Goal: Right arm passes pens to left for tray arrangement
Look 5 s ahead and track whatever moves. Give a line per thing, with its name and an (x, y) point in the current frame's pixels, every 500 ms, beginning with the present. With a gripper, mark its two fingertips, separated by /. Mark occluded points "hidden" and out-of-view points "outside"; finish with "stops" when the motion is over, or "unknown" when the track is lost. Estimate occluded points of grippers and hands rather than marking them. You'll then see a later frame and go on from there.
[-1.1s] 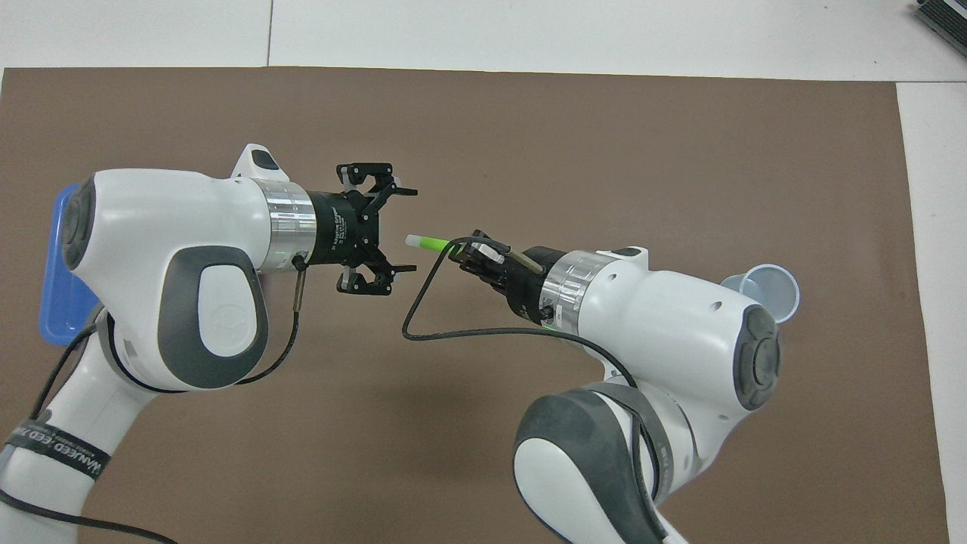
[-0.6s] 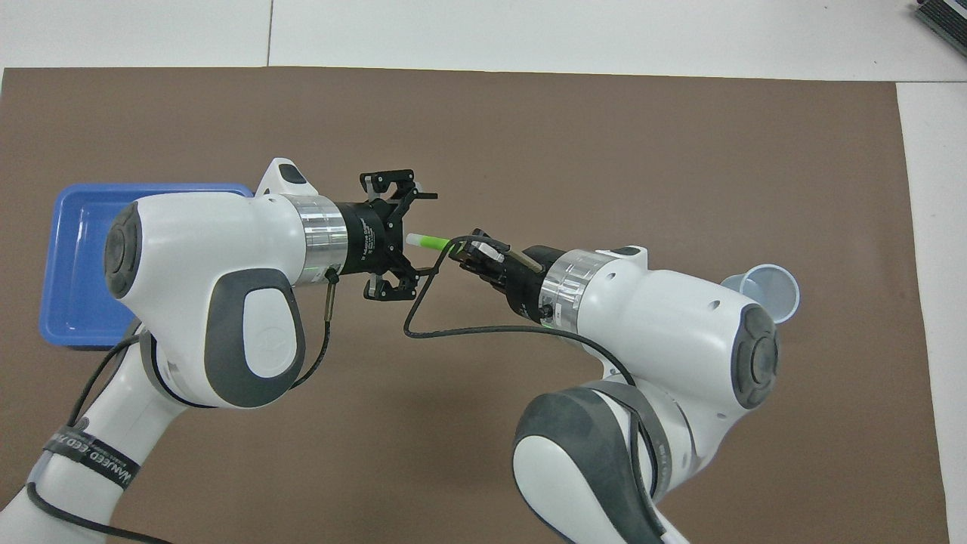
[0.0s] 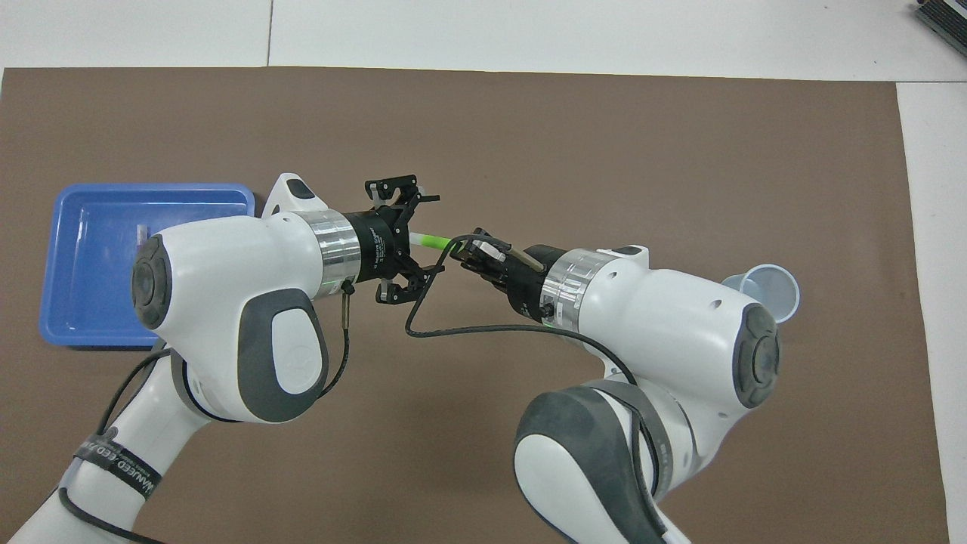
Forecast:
green pen: (438, 242) (438, 240) (440, 239) (440, 244) (434, 256) (348, 286) (203, 308) (121, 308) (99, 301) (97, 296) (100, 287)
robot's left gripper: (432, 196)/(437, 262) (438, 206)/(442, 255) (445, 229)/(446, 242) (444, 234)/(444, 247) (443, 244)/(442, 257) (352, 282)/(345, 291) (212, 300)/(201, 304) (119, 305)/(107, 306) (106, 296)/(94, 295) (107, 290)/(96, 289) (107, 281)/(96, 280)
robot's right gripper: (465, 259)/(457, 251) (467, 257)/(458, 250) (469, 253)/(461, 246) (469, 256)/(458, 247) (519, 278)/(471, 242) (658, 301)/(596, 279) (750, 322)/(680, 314) (805, 306)/(734, 304) (799, 283)/(728, 282) (789, 283)/(717, 284) (816, 279)/(744, 275)

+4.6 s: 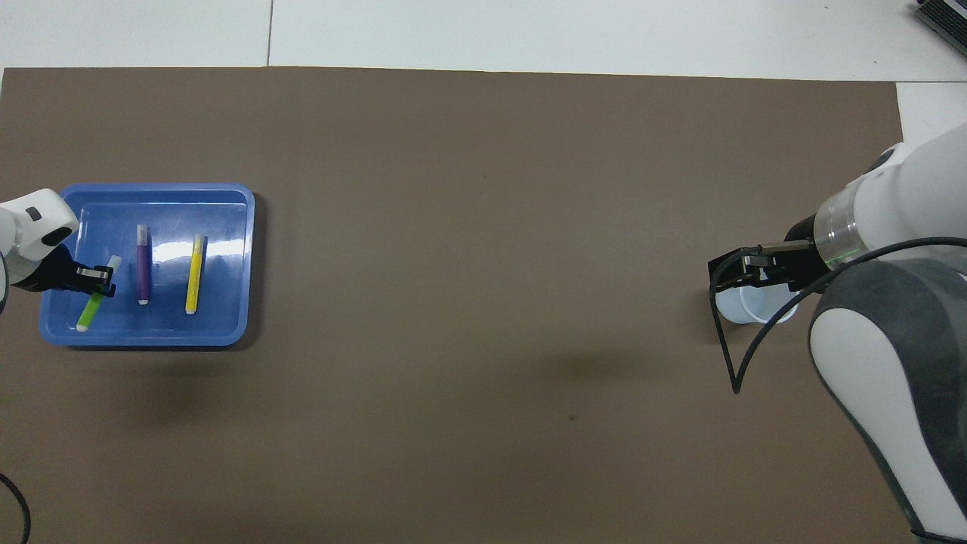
robot's left gripper: (106, 289)/(95, 288) (107, 280)/(97, 279) (128, 275)/(83, 272) (123, 255)/(68, 255) (112, 225)/(54, 227) (115, 193)/(50, 196) (108, 200)/(37, 200) (119, 197)/(41, 195) (122, 203)/(39, 206) (107, 237)/(19, 239) (103, 259)/(15, 262)
robot's right gripper: (790, 283)/(718, 284) (818, 279)/(747, 274) stops

